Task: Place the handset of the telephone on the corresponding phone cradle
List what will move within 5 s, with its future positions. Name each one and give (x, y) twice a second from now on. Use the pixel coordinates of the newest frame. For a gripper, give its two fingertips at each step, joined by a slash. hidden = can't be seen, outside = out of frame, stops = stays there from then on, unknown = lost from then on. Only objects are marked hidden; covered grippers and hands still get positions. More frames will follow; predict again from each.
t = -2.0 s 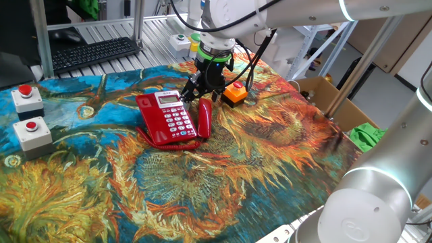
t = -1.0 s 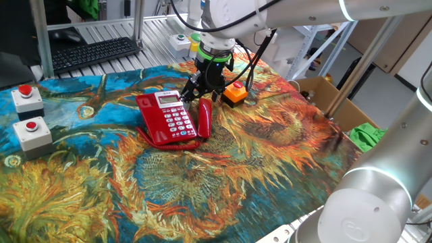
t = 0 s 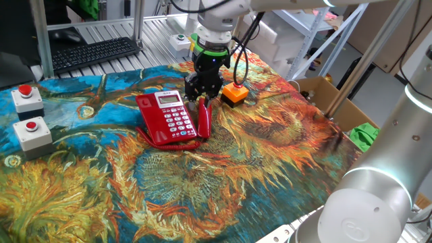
gripper: (192, 110)/(205, 108) (198, 110)/(200, 110) (197, 112)/(198, 112) (193, 113)/(199, 112) (192, 109)/(203, 110) (195, 108)/(206, 109) (194, 107)/(210, 109) (194, 110)/(210, 112) (196, 110)/(211, 112) stops

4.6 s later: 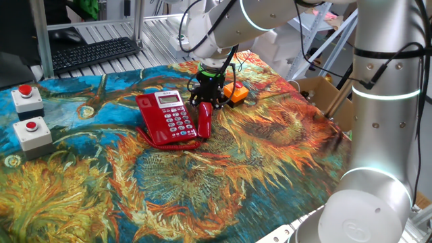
red telephone handset: (205, 118) (205, 118) (204, 118) (204, 117) (205, 112) (203, 107) (189, 101) (173, 102) (164, 104) (160, 109) (160, 112)
gripper: (196, 113)/(212, 115) (193, 113)/(214, 115) (196, 114)/(211, 116) (198, 114)/(210, 115) (198, 108)/(210, 109) (197, 103)/(209, 104) (181, 96)/(193, 97) (165, 95)/(178, 97) (155, 99)/(168, 100) (151, 103)/(165, 103) (151, 106)/(164, 106)

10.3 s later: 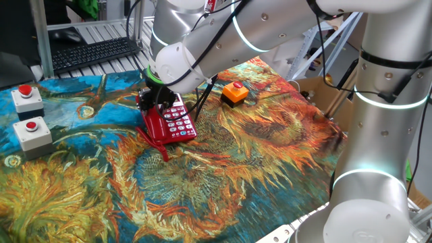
gripper: (146, 115)/(159, 113) (145, 117)/(158, 116) (139, 116)/(166, 113) (138, 113)/(166, 111) (136, 110)/(160, 108) (136, 109)/(151, 109) (138, 112)/(141, 112) stops

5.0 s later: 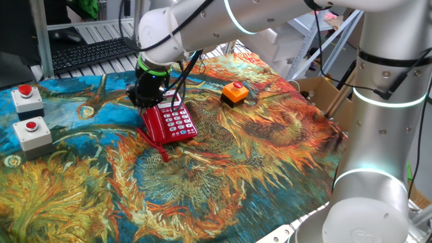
gripper: (139, 114)/(139, 114) (139, 116)/(139, 116) (141, 117)/(141, 117) (142, 117)/(142, 117) (141, 113)/(141, 113) (139, 107)/(139, 107) (140, 106)/(140, 106) (145, 110)/(145, 110) (150, 111)/(150, 111) (149, 107)/(149, 107) (146, 102)/(146, 102)

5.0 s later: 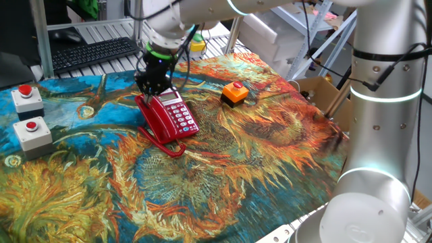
gripper: (146, 102)/(146, 102) (149, 100)/(149, 100) (157, 101)/(157, 101) (171, 108)/(171, 108) (175, 116)/(175, 116) (176, 121)/(176, 121) (176, 122)/(176, 122) (175, 123)/(175, 123) stops

